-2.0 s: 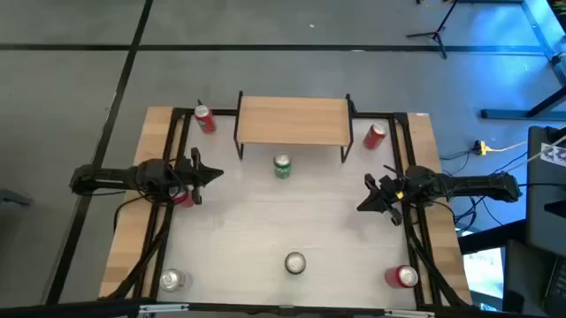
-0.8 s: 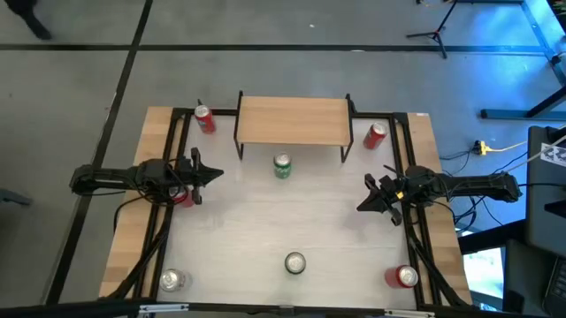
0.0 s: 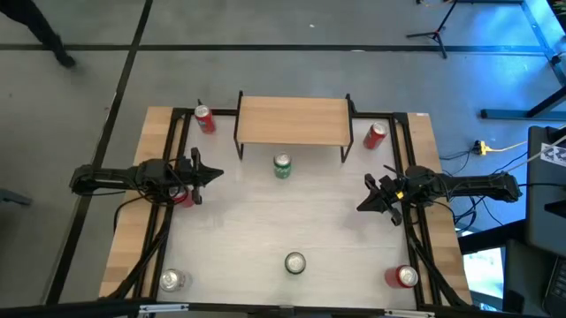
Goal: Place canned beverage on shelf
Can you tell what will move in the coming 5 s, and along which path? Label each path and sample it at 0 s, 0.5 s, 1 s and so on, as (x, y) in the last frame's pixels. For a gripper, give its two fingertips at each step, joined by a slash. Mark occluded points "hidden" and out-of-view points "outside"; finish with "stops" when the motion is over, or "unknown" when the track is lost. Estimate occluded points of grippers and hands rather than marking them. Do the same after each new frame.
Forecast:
robot's left gripper: (224, 172)/(224, 172) (219, 163)/(219, 163) (209, 139)/(209, 139) (196, 115)/(196, 115) (188, 91)/(188, 91) (193, 65)/(193, 65) (206, 85)/(206, 85) (203, 92)/(206, 94) (196, 97)/(208, 104) (194, 92)/(207, 100) (193, 92)/(212, 103)
robot's right gripper: (357, 210)/(357, 210) (355, 203)/(355, 203) (353, 183)/(353, 183) (362, 153)/(362, 153) (364, 139)/(364, 139) (360, 135)/(360, 135) (358, 137)/(358, 137) stops

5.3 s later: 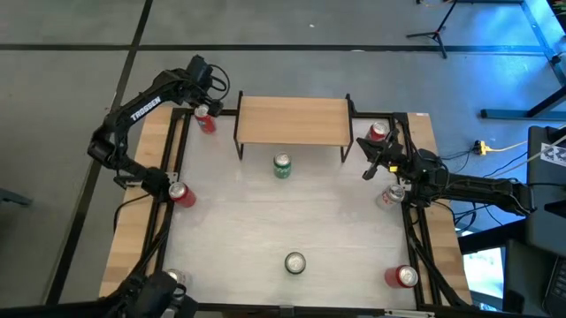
red soda can: (205, 119) (205, 119) (206, 120) (206, 121) (203, 116) (203, 103) (212, 85) (236, 91) (246, 100) stops
robot's left gripper: (195, 99)/(214, 109) (196, 110)/(214, 118) (197, 113)/(214, 122) (199, 117)/(213, 123) (197, 116)/(210, 122) (191, 99)/(205, 104) (201, 78)/(216, 85) (227, 82)/(240, 89) (236, 92)/(248, 100) stops

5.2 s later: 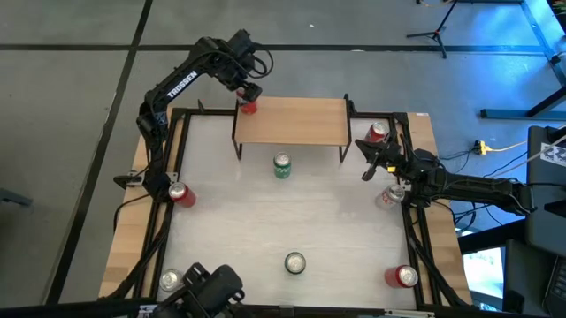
robot's left gripper: (239, 88)/(253, 97) (241, 83)/(257, 90) (251, 72)/(266, 83) (246, 81)/(258, 97) (229, 108)/(242, 126) (247, 130)/(256, 148) (264, 139)/(267, 160) stops
robot's right gripper: (355, 141)/(355, 141) (355, 141)/(355, 141) (355, 141)/(355, 141) (353, 144)/(353, 144) (353, 145)/(353, 145) (353, 138)/(353, 138) (361, 117)/(361, 117) (382, 102)/(397, 93) (378, 123)/(394, 110) (372, 126)/(389, 115) (372, 130)/(389, 122)

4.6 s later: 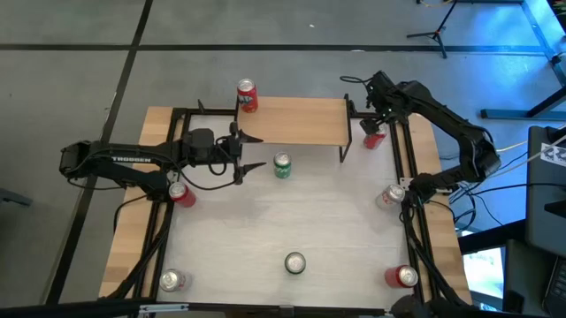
red soda can: (375, 136) (375, 136) (376, 137) (379, 139) (381, 142) (373, 150) (356, 170) (338, 180) (321, 188) (313, 194) (313, 194)
robot's right gripper: (372, 126)/(389, 116) (372, 130)/(389, 122) (369, 135)/(386, 128) (372, 137)/(384, 130) (378, 140)/(390, 133) (373, 150)/(383, 141) (358, 173)/(366, 161) (336, 188)/(338, 172) (324, 194)/(319, 178) (318, 202)/(310, 183) (320, 199)/(314, 179)

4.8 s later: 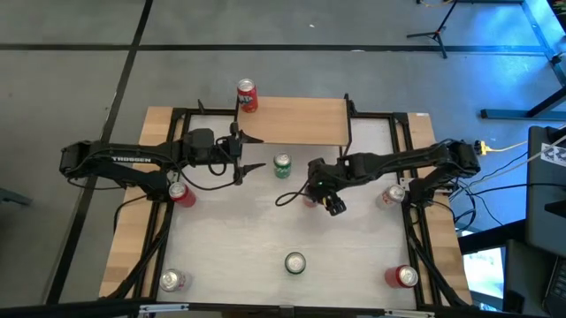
red soda can: (313, 194) (313, 194) (313, 194) (313, 194) (313, 194) (313, 194) (313, 196) (313, 195) (312, 188) (301, 162) (264, 117)
robot's left gripper: (264, 142)/(266, 163) (272, 153)/(271, 175) (296, 172)/(293, 192) (312, 179)/(307, 197) (319, 180)/(313, 199) (320, 184)/(315, 202) (318, 185)/(315, 203) (318, 184)/(316, 201) (315, 179)/(316, 194) (303, 145)/(306, 163) (261, 104)/(270, 119)
robot's right gripper: (318, 202)/(310, 183) (332, 201)/(329, 180) (338, 202)/(338, 181) (334, 201)/(334, 181) stops

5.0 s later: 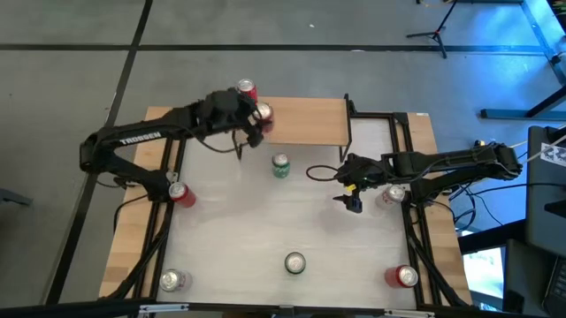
red soda can: (264, 117) (256, 121) (250, 118) stops
robot's left gripper: (261, 104)/(270, 119) (254, 109)/(262, 122) (247, 107)/(257, 120) (244, 106)/(254, 120) (244, 105)/(254, 120) (243, 102)/(255, 119) (248, 97)/(259, 116) (253, 111)/(260, 134) (260, 147)/(265, 170) (257, 163)/(263, 184) (258, 163)/(265, 183)
robot's right gripper: (333, 198)/(334, 178) (333, 198)/(335, 178) (333, 198)/(334, 178) (332, 198)/(334, 178) (332, 198)/(334, 178) (332, 198)/(333, 178) (332, 198)/(333, 178) (331, 198)/(333, 178) (324, 191)/(327, 170) (309, 191)/(312, 171) (295, 184)/(301, 165)

